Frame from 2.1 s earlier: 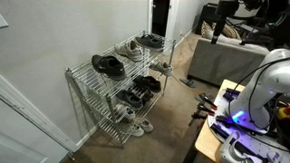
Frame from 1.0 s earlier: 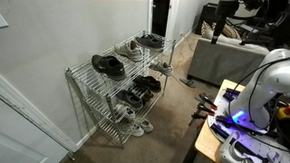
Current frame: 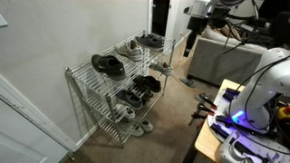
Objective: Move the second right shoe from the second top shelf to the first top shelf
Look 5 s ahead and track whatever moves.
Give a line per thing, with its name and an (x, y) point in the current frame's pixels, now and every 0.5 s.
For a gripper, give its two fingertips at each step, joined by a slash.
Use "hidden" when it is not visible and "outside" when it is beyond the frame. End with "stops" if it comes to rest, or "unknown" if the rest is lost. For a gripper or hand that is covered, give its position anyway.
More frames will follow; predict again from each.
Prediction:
gripper: (186, 53)/(185, 57) (171, 62)/(169, 66) (171, 61)/(170, 65) (169, 60)/(166, 64) (171, 63)/(166, 67) (170, 70)/(165, 74) (168, 70)/(163, 74) (168, 72)/(162, 76) (167, 74)/(162, 78) (165, 78)/(159, 81) (161, 80)/(155, 84)

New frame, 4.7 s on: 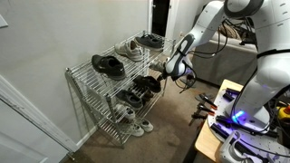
black sneaker: (148, 84) (148, 84) (148, 84) (148, 84) (151, 84) (156, 84) (161, 83) (170, 80) (179, 77) (182, 72) (176, 67)
gripper: (164, 79)/(158, 83) (159, 77)/(153, 80) (157, 75)/(150, 78) (158, 78)/(152, 81) (159, 79)/(155, 82) (160, 83)/(158, 84) (174, 83)/(173, 83) (190, 78)/(189, 79) (196, 73)/(195, 74) (194, 66)/(193, 67) (190, 63)/(190, 64)

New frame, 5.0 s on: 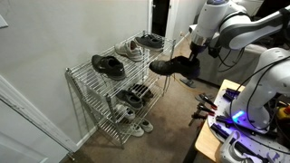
black sneaker: (176, 67) (160, 63) (155, 65) (151, 67) (146, 66) (143, 54) (139, 48) (135, 50) (131, 52) (126, 57) (124, 54)
gripper: (190, 63)/(190, 64) (175, 61)/(174, 62) (165, 69)/(164, 70) (162, 70)/(161, 71) (161, 70)/(161, 71) (157, 59)/(156, 59) (152, 55)/(151, 55) (150, 57)/(149, 57) (146, 53)/(145, 53) (137, 62)/(136, 62) (136, 58)/(135, 58)

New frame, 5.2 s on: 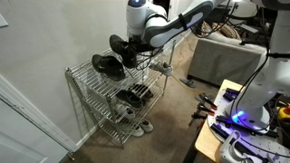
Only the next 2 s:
black sneaker: (124, 51) (124, 56) (125, 62) stops
gripper: (135, 55)/(134, 55) (136, 56)/(132, 56) (138, 55)/(129, 57) (140, 50)/(126, 52) (144, 48)/(129, 50)

